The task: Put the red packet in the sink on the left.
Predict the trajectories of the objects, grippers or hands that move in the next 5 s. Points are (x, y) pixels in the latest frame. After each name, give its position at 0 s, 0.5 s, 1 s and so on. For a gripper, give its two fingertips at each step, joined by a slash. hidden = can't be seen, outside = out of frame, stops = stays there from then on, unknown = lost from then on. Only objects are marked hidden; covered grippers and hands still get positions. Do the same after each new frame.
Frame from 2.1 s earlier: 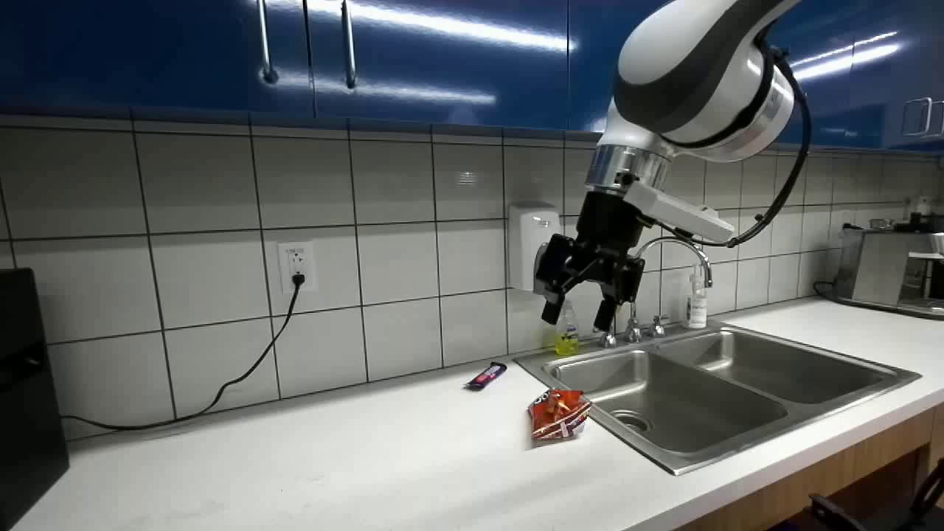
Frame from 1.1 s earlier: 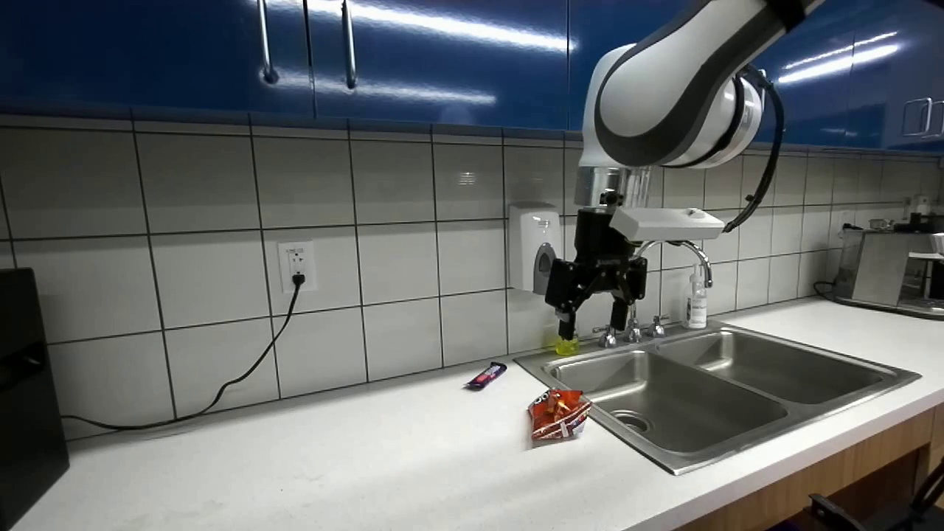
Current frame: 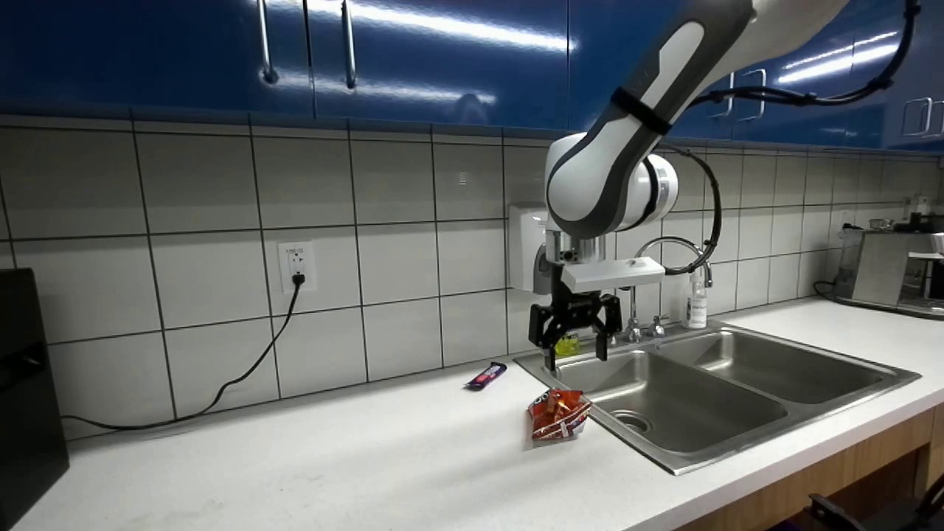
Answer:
red snack packet: (559, 414) (559, 414) (559, 414) (559, 414) (559, 414) (559, 414) (559, 414) (558, 409) (556, 402) (551, 383) (573, 372)
gripper: (597, 358)/(552, 369) (586, 374)/(543, 383) (582, 385)/(541, 394) (577, 386)/(537, 395) (573, 394)/(533, 403) (570, 398)/(535, 406) (560, 405)/(548, 408) (553, 402)/(552, 403) (550, 395)/(549, 395) (542, 373)/(542, 373) (566, 362)/(565, 362)

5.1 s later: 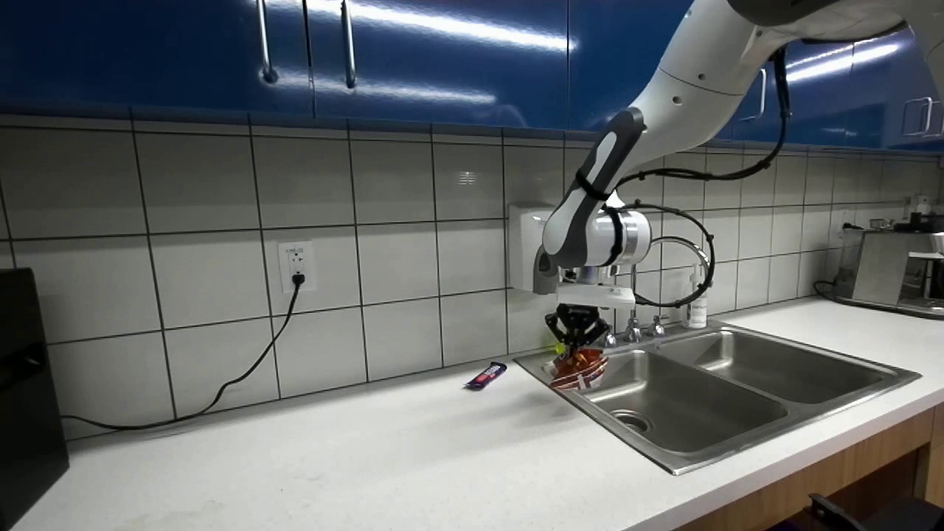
red snack packet: (577, 370) (624, 363) (647, 377) (660, 401) (672, 425) (678, 434) (683, 441) stops
gripper: (572, 360)/(572, 360) (620, 352)/(620, 352) (655, 354)/(655, 354) (663, 383)/(662, 383) (666, 415)/(665, 415) (670, 432)/(670, 432) (679, 438)/(665, 436) (688, 427)/(651, 423) (687, 402)/(647, 403) (679, 383)/(641, 388) (676, 379)/(637, 384)

